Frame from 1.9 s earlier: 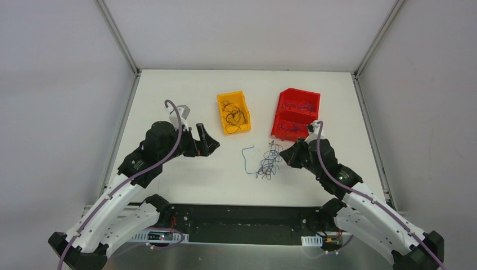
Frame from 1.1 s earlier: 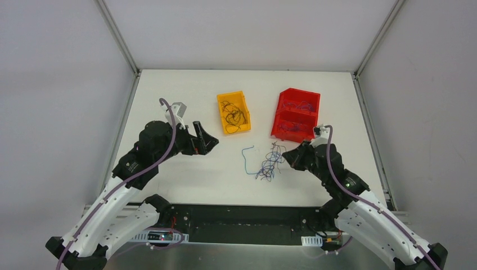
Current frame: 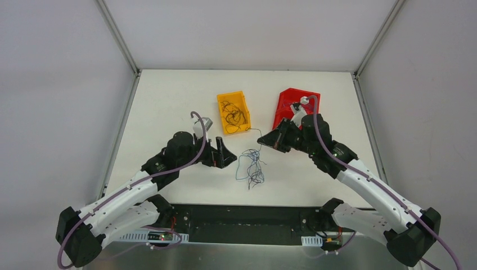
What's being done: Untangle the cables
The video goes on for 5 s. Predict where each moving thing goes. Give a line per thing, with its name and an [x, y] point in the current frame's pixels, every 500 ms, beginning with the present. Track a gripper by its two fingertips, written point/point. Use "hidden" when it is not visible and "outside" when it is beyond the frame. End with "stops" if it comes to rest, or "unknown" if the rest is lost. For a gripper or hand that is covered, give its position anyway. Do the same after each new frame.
black cable: [255, 159] [251, 153] [250, 151] [254, 152] [261, 151] [256, 156] [250, 159] [246, 158] [228, 157] [235, 159] [240, 159]
blue cable: [250, 165] [249, 159] [247, 160] [250, 161] [258, 162] [256, 165] [253, 168] [248, 169] [229, 171] [233, 174] [236, 172]
purple cable: [255, 170] [250, 166] [249, 164] [253, 165] [261, 165] [258, 168] [255, 170] [250, 171] [230, 172] [237, 176] [241, 175]
robot's left gripper: [221, 152]/[236, 156] [235, 151]/[248, 160] [247, 143]/[253, 148] [245, 144]/[245, 145] [225, 148]/[236, 157] [233, 141]/[246, 152] [244, 140]/[254, 150] [246, 142]/[247, 142] [234, 142]/[234, 142] [242, 145]/[242, 146] [248, 144]/[248, 145]
robot's right gripper: [258, 140]/[258, 140] [257, 132]/[257, 132] [257, 130]/[257, 130] [268, 129]/[268, 129] [265, 134]/[265, 134] [250, 141]/[250, 141] [246, 139]/[246, 139] [243, 138]/[252, 140] [253, 157]/[264, 154] [250, 161]/[259, 153] [251, 167]/[258, 159]

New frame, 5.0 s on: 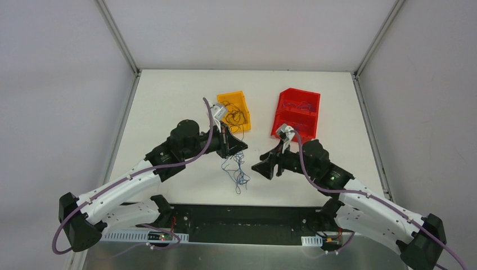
black cable: [240, 159] [245, 162] [245, 162] [236, 158] [232, 156] [229, 153] [227, 151] stops
blue cable: [236, 172] [241, 177] [241, 177] [240, 173] [248, 171] [260, 168] [273, 165] [257, 156] [252, 153] stops
purple cable: [241, 175] [247, 180] [246, 180] [242, 178] [248, 173] [258, 166] [268, 159] [261, 155] stops
robot's left gripper: [247, 145]/[248, 145] [251, 147]/[252, 147] [252, 147]/[252, 147] [230, 127]/[230, 127] [168, 110]/[168, 110] [138, 116]/[139, 116] [153, 119]/[153, 119] [192, 130]/[192, 130] stops
robot's right gripper: [252, 167]/[259, 158] [246, 163]/[253, 153] [241, 156]/[242, 154] [248, 161]/[248, 161] [292, 155]/[292, 155] [322, 155]/[322, 155] [313, 154]/[313, 154] [285, 155]/[300, 158] [277, 154]/[298, 155] [263, 156]/[283, 154] [250, 156]/[269, 154]

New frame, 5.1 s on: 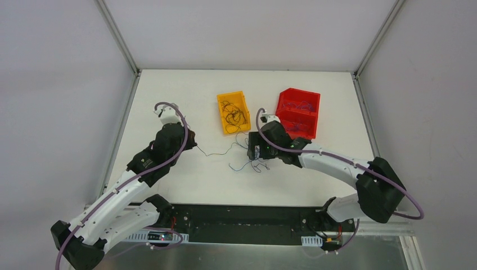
black cable: [228, 148] [227, 148] [230, 142] [222, 141] [218, 147] [207, 152] [192, 154] hidden [180, 140] [189, 126] [203, 118]
blue cable: [250, 154] [250, 155] [258, 154] [266, 155] [268, 161] [279, 165] [294, 168] [304, 171] stops
purple cable: [258, 157] [259, 157] [267, 153] [288, 151] [289, 155] [297, 158] [316, 158] [314, 158] [294, 166] [290, 158] [292, 130]
robot's left gripper: [192, 132]/[192, 132] [190, 131]/[190, 131] [175, 131]/[175, 131] [137, 134]/[138, 134] [137, 131]/[138, 131] [136, 131]/[137, 131] [111, 140]/[111, 139] [146, 123]/[147, 123] [163, 100]/[163, 100] [184, 78]/[184, 78] [197, 78]/[197, 78]
robot's right gripper: [249, 153]/[267, 151] [251, 145]/[263, 145] [266, 145]/[266, 145] [314, 142]/[314, 142] [306, 146]/[306, 146] [339, 138]/[339, 138] [359, 149]/[359, 149] [320, 143]/[320, 143] [292, 153]/[292, 153] [292, 147]/[292, 147] [295, 101]/[295, 101]

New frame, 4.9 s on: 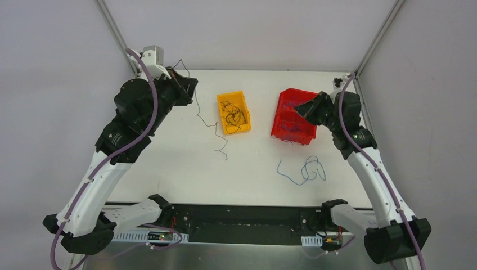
black cable: [205, 118] [196, 120] [196, 121] [201, 122] [207, 124] [219, 110] [229, 84] [230, 87] [232, 104] [233, 107] [234, 110]
robot's left gripper: [196, 78]/[196, 78] [194, 80]/[195, 80] [193, 80]/[194, 80] [194, 84]/[195, 84] [199, 84]/[199, 84] [216, 68]/[217, 68] [227, 30]/[227, 30] [223, 26]/[223, 26] [232, 71]/[232, 71] [236, 84]/[236, 84] [235, 92]/[235, 92]
robot's right gripper: [296, 107]/[296, 107] [297, 93]/[297, 93] [297, 113]/[297, 113] [304, 129]/[305, 129] [302, 117]/[312, 123] [290, 110]/[302, 116] [288, 107]/[301, 112] [289, 105]/[302, 109] [289, 105]/[301, 110] stops

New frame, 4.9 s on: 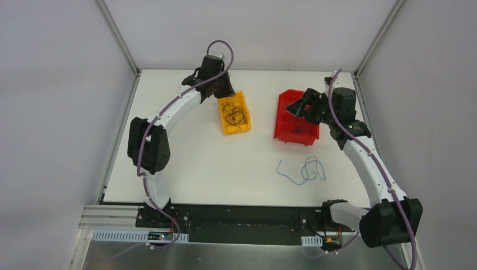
robot's left gripper: [234, 93]/[235, 92] [237, 81]/[237, 81] [234, 101]/[234, 101] [236, 92]/[236, 92] [237, 91]/[237, 91] [237, 89]/[238, 89] [217, 87]/[233, 85] [209, 92]/[222, 90] [203, 108]/[217, 104] [198, 126]/[214, 123] [198, 137]/[216, 135]
robot's right gripper: [287, 108]/[299, 112] [287, 107]/[299, 112] [265, 118]/[276, 122] [247, 102]/[255, 105] [235, 107]/[240, 109] [235, 105]/[235, 105] [237, 119]/[237, 119] [236, 120]/[238, 120] [236, 112]/[242, 113] [242, 106]/[260, 107] [274, 119]/[295, 124]

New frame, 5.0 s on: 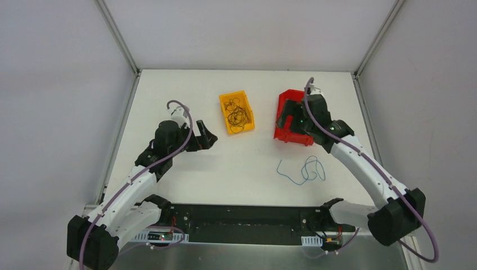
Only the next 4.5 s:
blue cable: [305, 172] [305, 172] [305, 172] [304, 172] [304, 172] [303, 171] [299, 170] [293, 165] [273, 139] [266, 105]
robot's left gripper: [199, 138]/[217, 137] [207, 144]/[224, 148] [208, 143]/[225, 147] [208, 141]/[225, 146] [207, 141]/[224, 146] stops
robot's right gripper: [278, 121]/[298, 126] [306, 136]/[325, 148] [307, 152]/[324, 166] [309, 159]/[326, 174] [289, 165]/[306, 178] [300, 155]/[318, 170] [301, 165]/[317, 180] [303, 166]/[303, 166] [284, 122]/[284, 122] [282, 76]/[282, 76]

